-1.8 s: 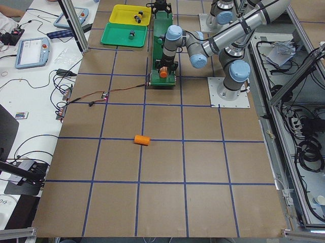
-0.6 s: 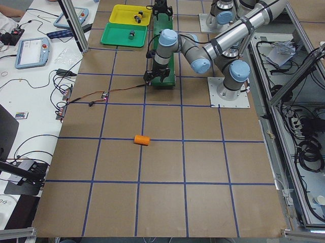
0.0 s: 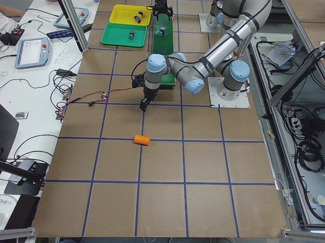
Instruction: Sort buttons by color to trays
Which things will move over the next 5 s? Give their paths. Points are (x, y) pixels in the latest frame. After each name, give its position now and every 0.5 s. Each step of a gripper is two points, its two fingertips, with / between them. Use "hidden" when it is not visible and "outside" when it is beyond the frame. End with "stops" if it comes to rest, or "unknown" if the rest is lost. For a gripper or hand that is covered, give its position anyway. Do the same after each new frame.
orange cylinder: hidden (162, 59) (162, 57) (162, 55) (162, 52) (162, 50) (162, 48) (162, 46) (162, 44) (162, 42) hidden
orange cylinder: (142, 140) (142, 140) (142, 140) (142, 140) (145, 123) (149, 107) (154, 94) (160, 80) (164, 70) (166, 70) (165, 68)
green push button: (161, 32) (161, 30) (161, 28) (161, 26) (161, 25) (158, 24) (150, 26) (141, 28) (135, 30) stops
robot's left gripper: (144, 110)/(152, 100) (140, 135)/(145, 123) (143, 148)/(147, 135) (144, 144)/(146, 137) (142, 130)/(146, 123) (149, 106)/(156, 102) (155, 85)/(162, 84) (159, 74)/(166, 75) (160, 72)/(167, 73) (163, 74)/(170, 74) (155, 66)/(168, 68)
robot's right gripper: (169, 22)/(159, 21) (170, 22)/(159, 22) (170, 24)/(160, 23) (170, 25)/(160, 24) (168, 25)/(162, 25) (160, 19)/(156, 19) (143, 12)/(139, 12) (134, 18)/(129, 18) (141, 14)/(129, 13) outside outside

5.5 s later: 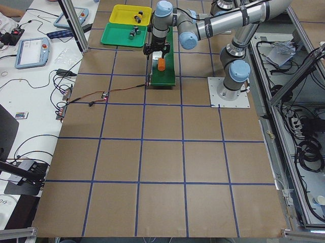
orange cylinder: hidden (163, 36) (163, 34) (163, 33) (162, 31) (162, 29) (162, 27) (162, 25) (162, 23) (162, 22) (162, 20)
orange cylinder: (161, 64) (161, 62) (162, 60) (162, 58) (162, 55) (162, 53) (162, 51) (162, 48) (162, 46) (162, 44) (162, 42)
robot's left gripper: (149, 60)/(162, 59) (150, 58)/(159, 50) (159, 54)/(163, 44) (163, 52)/(165, 41) (164, 50)/(166, 40) (157, 50)/(160, 40) (150, 48)/(152, 39) (150, 45)/(153, 36) (153, 44)/(155, 35) (151, 45)/(153, 35) (150, 44)/(151, 34)

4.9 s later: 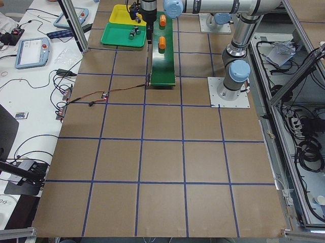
orange cylinder: (162, 20) (162, 19) (162, 17) (162, 16) (162, 14) (162, 12) (162, 11) (163, 9) stops
orange cylinder: (162, 43) (162, 40) (162, 38) (162, 37) (162, 35) (162, 33) (162, 31) (162, 29) (162, 27) (162, 26) (162, 24)

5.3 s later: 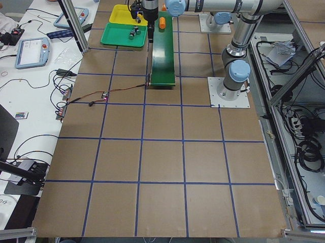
orange cylinder: (162, 23) (162, 21) (162, 20) (162, 18) (162, 17) (162, 15) (162, 13) (162, 12) (162, 10) stops

